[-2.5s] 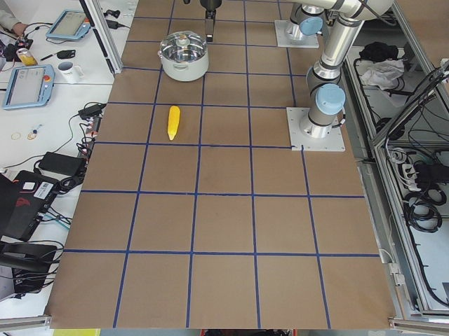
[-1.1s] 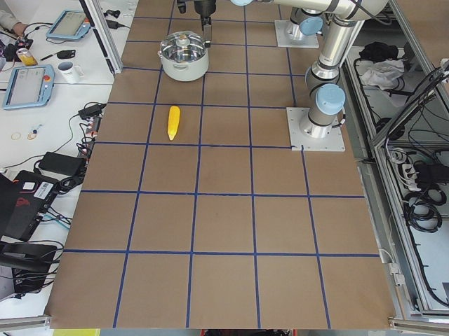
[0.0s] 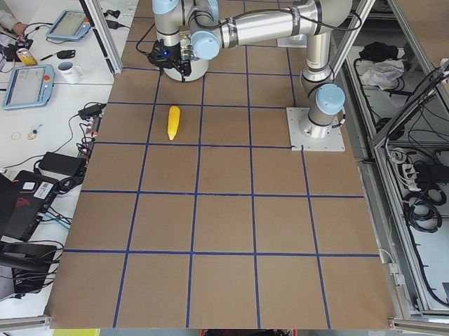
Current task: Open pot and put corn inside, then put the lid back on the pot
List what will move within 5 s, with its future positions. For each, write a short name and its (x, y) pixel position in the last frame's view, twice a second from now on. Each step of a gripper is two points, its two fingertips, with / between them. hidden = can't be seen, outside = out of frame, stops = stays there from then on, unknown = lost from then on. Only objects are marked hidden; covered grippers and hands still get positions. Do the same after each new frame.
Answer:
yellow corn cob: (173, 122) (173, 122) (173, 122) (173, 122) (173, 122) (173, 122) (173, 122) (173, 122) (171, 109) (168, 90) (170, 65)
glass pot lid: (183, 45) (183, 45) (183, 45) (183, 45) (183, 45) (184, 42) (186, 32) (188, 22) hidden hidden hidden
robot's left gripper: (183, 82)/(163, 75) (189, 97)/(168, 97) (190, 111)/(171, 114) (183, 117)/(164, 120) (181, 121)/(162, 123) (181, 117)/(163, 119) (182, 117)/(164, 118) (183, 118)/(167, 119) (181, 115)/(172, 116) (177, 91)/(168, 91) (168, 46)/(161, 45)
robot's right gripper: outside (179, 30)/(182, 20) (178, 40)/(181, 29) (179, 42)/(182, 32) (180, 43)/(182, 35) (179, 42)/(181, 36) (179, 40)/(180, 34) (181, 24)/(182, 18) outside outside outside

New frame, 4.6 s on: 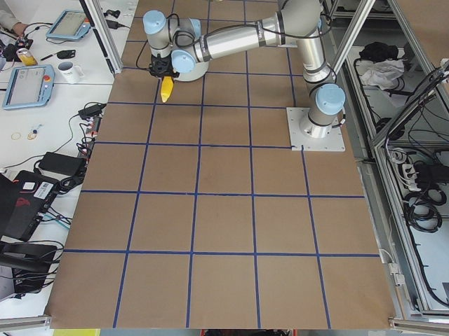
yellow corn cob: (167, 86) (171, 60) (175, 35) (176, 38) (177, 41) (179, 44) (182, 49) (184, 53) (187, 55) stops
robot's left gripper: (173, 82)/(164, 82) (170, 40)/(163, 39) (181, 31)/(174, 31) (181, 34)/(174, 34) (181, 37)/(174, 37) (183, 37)/(176, 38) (186, 39)/(180, 39) (189, 38)/(176, 39) (189, 32)/(172, 32) (178, 35)/(159, 30) (175, 49)/(156, 42)
robot's right gripper: outside outside outside outside outside outside outside outside outside outside (186, 7)/(187, 0)

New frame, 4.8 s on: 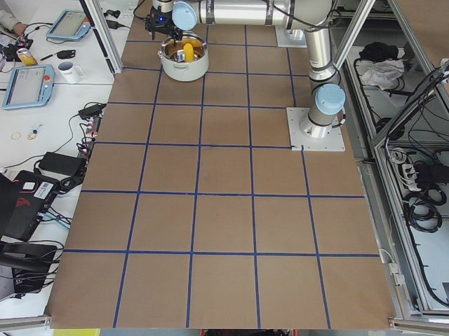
robot's left gripper: (174, 45)/(155, 39) (181, 54)/(162, 43) (195, 57)/(178, 45) (206, 59)/(192, 48) (208, 54)/(195, 41) (207, 52)/(198, 38) (208, 49)/(201, 35) (210, 49)/(204, 35) (210, 49)/(206, 35) (209, 47)/(209, 34) (214, 43)/(214, 29)
robot's right gripper: outside (181, 23)/(182, 17) (177, 35)/(178, 29) (179, 39)/(180, 33) stops

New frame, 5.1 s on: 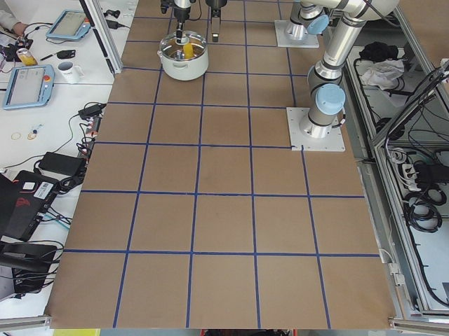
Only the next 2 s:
robot's right gripper: (179, 42)/(180, 36) (179, 42)/(181, 36) (179, 43)/(181, 36) (178, 39)/(181, 28) (197, 9)/outside

